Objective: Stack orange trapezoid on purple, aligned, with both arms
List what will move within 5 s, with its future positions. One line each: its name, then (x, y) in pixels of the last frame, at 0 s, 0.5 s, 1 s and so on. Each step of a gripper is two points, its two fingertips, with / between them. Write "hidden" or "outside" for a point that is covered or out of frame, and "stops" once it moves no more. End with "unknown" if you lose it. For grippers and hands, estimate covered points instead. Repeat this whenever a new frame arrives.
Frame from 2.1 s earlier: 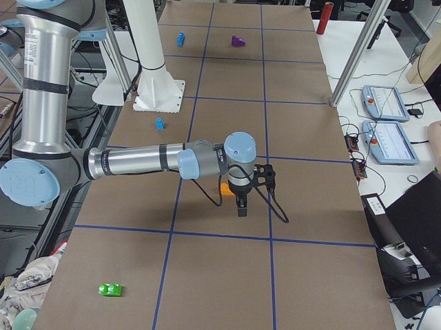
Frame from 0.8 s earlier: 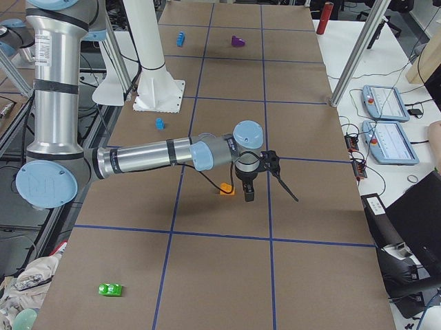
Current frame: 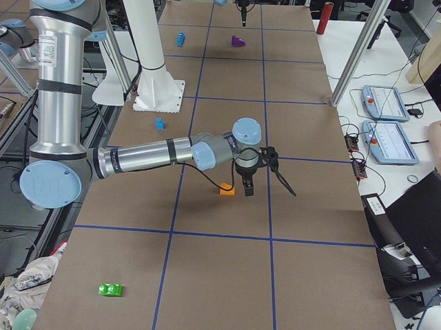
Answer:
purple trapezoid block: (238, 42) (238, 42) (238, 43) (239, 44) (240, 46) (239, 65) (239, 84) (238, 93) (237, 95) stops
robot's left gripper: (244, 22)/(244, 26) (239, 34)/(239, 40) (237, 40)/(236, 45) (236, 42)/(236, 44) (238, 47)/(238, 50) (240, 71)/(239, 74) (239, 87)/(239, 91) (236, 94)/(236, 97) (236, 94)/(235, 98) stops

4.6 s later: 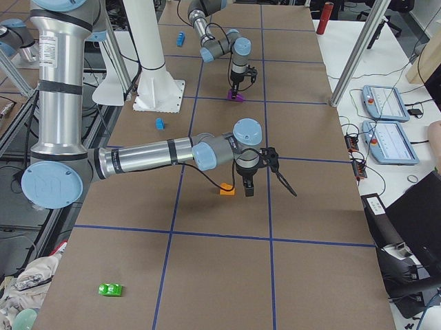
orange trapezoid block: (227, 189) (227, 189) (227, 189) (227, 189) (227, 189) (227, 189) (227, 189) (227, 188) (227, 188) (235, 171) (247, 142)
robot's left gripper: (234, 95)/(233, 99) (233, 96)/(232, 100) (233, 92)/(231, 101) (236, 77)/(235, 86) (239, 47)/(236, 55) (244, 36)/(239, 43) stops
robot's right gripper: (245, 174)/(248, 194) (245, 174)/(248, 194) (245, 174)/(248, 194) (243, 172)/(246, 192) (235, 170)/(237, 189) (229, 175)/(229, 192) (227, 182)/(227, 196) (226, 183)/(226, 195) (226, 186)/(226, 192) (232, 170)/(233, 177) (248, 138)/(249, 143)

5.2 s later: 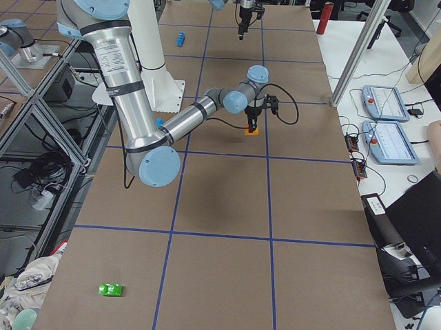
orange trapezoid block: (252, 131) (244, 111) (238, 96) (234, 92) stops
robot's left gripper: (245, 33)/(241, 39) (249, 23)/(243, 29) stops
robot's right gripper: (249, 125)/(250, 130) (242, 102)/(242, 107) (237, 91)/(236, 95) (232, 87)/(232, 91) stops

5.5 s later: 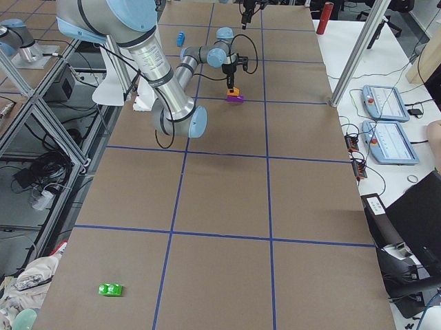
robot's left gripper: (248, 24)/(243, 30) (248, 24)/(243, 30) (248, 24)/(243, 30) (248, 24)/(243, 30) (248, 24)/(243, 30) (251, 17)/(246, 23) outside/(251, 5) outside outside stops
robot's right gripper: (232, 89)/(232, 93) (231, 90)/(231, 94) (230, 92)/(230, 96) (231, 91)/(230, 97) (238, 83)/(237, 93) (253, 89)/(254, 101) (263, 135)/(270, 150) (260, 185)/(269, 206) (247, 207)/(253, 230) (244, 209)/(249, 233) (244, 209)/(249, 232)

